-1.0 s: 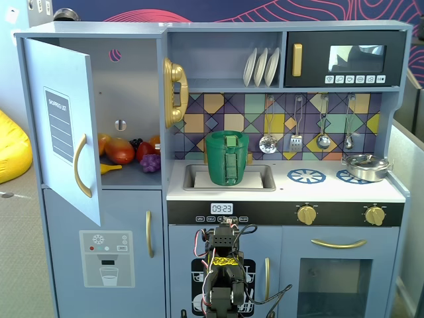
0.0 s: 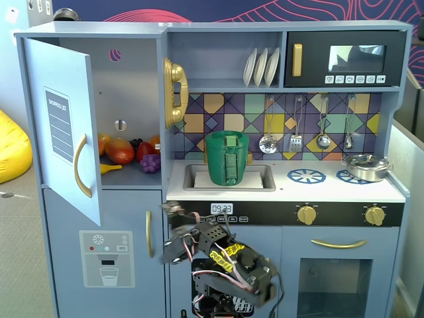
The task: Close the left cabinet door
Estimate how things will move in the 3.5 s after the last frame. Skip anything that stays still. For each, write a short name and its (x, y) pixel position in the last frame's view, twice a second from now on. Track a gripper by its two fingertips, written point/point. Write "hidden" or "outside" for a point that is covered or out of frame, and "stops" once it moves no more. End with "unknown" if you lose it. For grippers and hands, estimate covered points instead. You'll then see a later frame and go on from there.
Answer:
blue cabinet door with shopping list: (63, 127) (64, 127) (70, 125) (76, 123) (82, 121) (93, 113) stops
black robot gripper: (160, 262)/(164, 252) (94, 285)/(95, 275) (89, 257)/(90, 247) (84, 230)/(84, 219) (79, 202)/(79, 191) (113, 181)/(118, 173) (157, 204)/(161, 195) (204, 238)/(206, 229)

